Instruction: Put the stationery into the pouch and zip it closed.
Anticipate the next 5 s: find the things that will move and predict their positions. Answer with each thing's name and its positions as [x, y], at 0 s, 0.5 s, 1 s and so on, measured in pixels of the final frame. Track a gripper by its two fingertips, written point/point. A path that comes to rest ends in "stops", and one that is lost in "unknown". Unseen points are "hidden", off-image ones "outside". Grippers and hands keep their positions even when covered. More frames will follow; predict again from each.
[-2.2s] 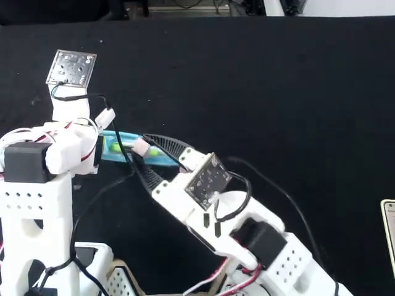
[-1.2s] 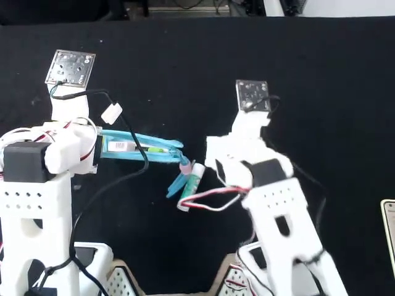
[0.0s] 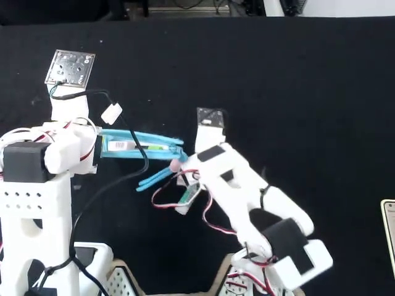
green and white glue stick: [192, 192] [234, 176] [250, 169] [251, 165] [256, 155] [222, 142] [166, 143] [130, 139] [128, 135] [131, 136] [142, 136]
right gripper: [185, 181]/[201, 185] [224, 167]/[240, 164] [240, 159]/[254, 153] [240, 153]/[254, 148] [245, 142]/[261, 136] [207, 132]/[224, 120] [149, 140]/[164, 120] [110, 133]/[125, 118] [106, 126]/[120, 109] [111, 125]/[124, 109] [127, 129]/[140, 115]

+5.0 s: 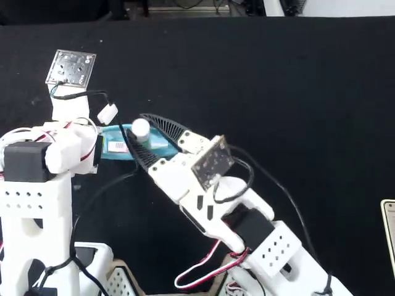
blue mesh zipper pouch: [130, 143] [130, 147] [130, 147] [130, 147] [130, 148] [130, 149] [130, 151] stops
green and white glue stick: [142, 136] [146, 148] [146, 148] [146, 148] [146, 149] [146, 150] [144, 153] [145, 151] [144, 152] stops
right gripper: [127, 129]/[140, 115] [156, 166]/[189, 128] [192, 165]/[200, 159] [185, 175]/[195, 163] [182, 178]/[204, 156] [170, 171]/[193, 149] [174, 170]/[184, 156] [179, 165]/[187, 154] [175, 170]/[187, 158] [170, 177]/[187, 162] [173, 176]/[185, 163]

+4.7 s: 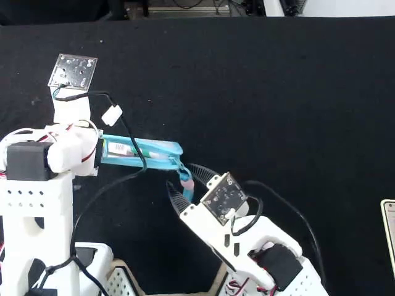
blue mesh zipper pouch: [130, 152] [130, 153] [130, 154] [129, 144] [127, 141] [123, 137] [125, 135] [119, 127] [120, 115] [116, 116] [111, 120]
green and white glue stick: [143, 154] [142, 154] [142, 155] [138, 145] [139, 139] [136, 138] [136, 137] [129, 131] [128, 123] [124, 123] [120, 125]
pink stationery item with barcode: [122, 149] [122, 150] [122, 150] [119, 146] [118, 139] hidden hidden hidden hidden hidden hidden
left gripper: [95, 146]/[101, 147] [96, 147]/[101, 147] [96, 147]/[101, 148] [94, 141]/[100, 141] [91, 136]/[100, 137] [64, 109]/[106, 108] [101, 160]/[139, 174] [80, 135]/[117, 139] [74, 113]/[106, 112] [82, 120]/[111, 120] [87, 131]/[117, 132]
right gripper: [167, 180]/[186, 163] [177, 173]/[185, 163] [178, 173]/[185, 165] [187, 150]/[193, 144] [177, 123]/[182, 114] [173, 117]/[179, 110] [174, 102]/[180, 94] [161, 130]/[167, 122] [152, 149]/[159, 141] [146, 155]/[153, 148] [143, 156]/[152, 148]

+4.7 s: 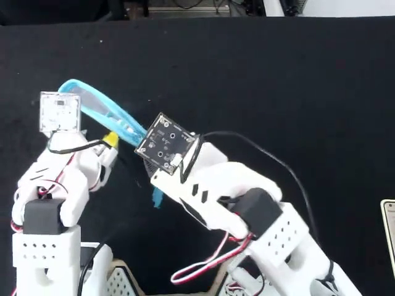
blue mesh zipper pouch: [111, 120] [111, 119] [111, 119] [110, 119] [110, 119] [107, 119] [107, 119] [107, 119] [107, 119] [108, 112] [126, 99]
green and white glue stick: [120, 125] [121, 125] [121, 125] [121, 125] [121, 125] [118, 125] [118, 125] [118, 125] [118, 125] [117, 120] [130, 111]
left gripper: [86, 130]/[115, 131] [88, 131]/[118, 133] [91, 132]/[120, 135] [93, 133]/[123, 137] [96, 136]/[126, 141] [108, 148]/[141, 156] [109, 144]/[145, 152] [115, 143]/[150, 152] [121, 142]/[156, 153] [103, 137]/[139, 143] [80, 137]/[119, 139]
right gripper: [144, 155]/[151, 148] [142, 156]/[152, 147] [141, 156]/[154, 146] [139, 156]/[156, 146] [157, 147]/[164, 139] [148, 128]/[155, 120] [148, 128]/[155, 120] [148, 128]/[155, 120] [148, 128]/[155, 120] [147, 128]/[153, 120] [146, 126]/[153, 117]

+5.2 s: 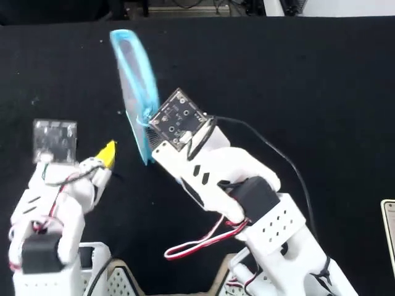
blue mesh zipper pouch: [137, 94] [123, 102] [116, 107] [116, 107] [117, 102] [124, 94] [130, 97] [130, 101] [125, 104] [121, 123] [122, 125]
green and white glue stick: [139, 107] [128, 114] [123, 118] [123, 117] [123, 113] [124, 106] [128, 109] [128, 111] [123, 114] [120, 128] [120, 130]
left gripper: [74, 139]/[114, 141] [100, 138]/[138, 146] [115, 130]/[151, 140] [122, 123]/[155, 134] [121, 117]/[147, 126] [117, 125]/[129, 126] [116, 123]/[138, 127] [119, 116]/[143, 127] [116, 121]/[128, 123] [111, 141]/[122, 146] [111, 146]/[123, 149]
right gripper: [146, 125]/[153, 115] [146, 121]/[153, 111] [146, 120]/[152, 109] [146, 120]/[152, 110] [146, 122]/[152, 111] [145, 123]/[151, 112] [145, 122]/[151, 112] [140, 128]/[146, 117] [134, 133]/[139, 121] [140, 133]/[145, 120] [143, 136]/[149, 121]

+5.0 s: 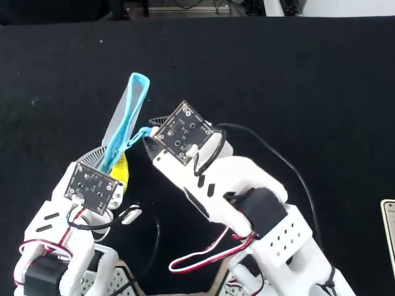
blue mesh zipper pouch: [122, 125] [127, 120] [129, 120] [126, 126] [124, 130] [123, 131] [121, 132] [119, 135] [116, 138] [117, 133] [110, 112]
green and white glue stick: [120, 130] [125, 126] [126, 127] [122, 131] [122, 132] [125, 126] [126, 124] [124, 125] [122, 127] [121, 124] [112, 108]
left gripper: [111, 146]/[123, 149] [115, 150]/[138, 159] [115, 150]/[124, 154] [116, 150]/[125, 154] [117, 151]/[125, 156] [117, 151]/[126, 156] [118, 151]/[127, 156] [117, 152]/[126, 157] [116, 153]/[125, 158] [116, 148]/[124, 153] [107, 128]/[115, 130]
right gripper: [143, 136]/[149, 121] [154, 124]/[160, 112] [152, 123]/[158, 110] [161, 109]/[169, 97] [172, 97]/[181, 85] [176, 86]/[185, 75] [177, 81]/[187, 70] [182, 83]/[193, 72] [190, 86]/[202, 75] [204, 105]/[227, 94] [237, 134]/[262, 128]

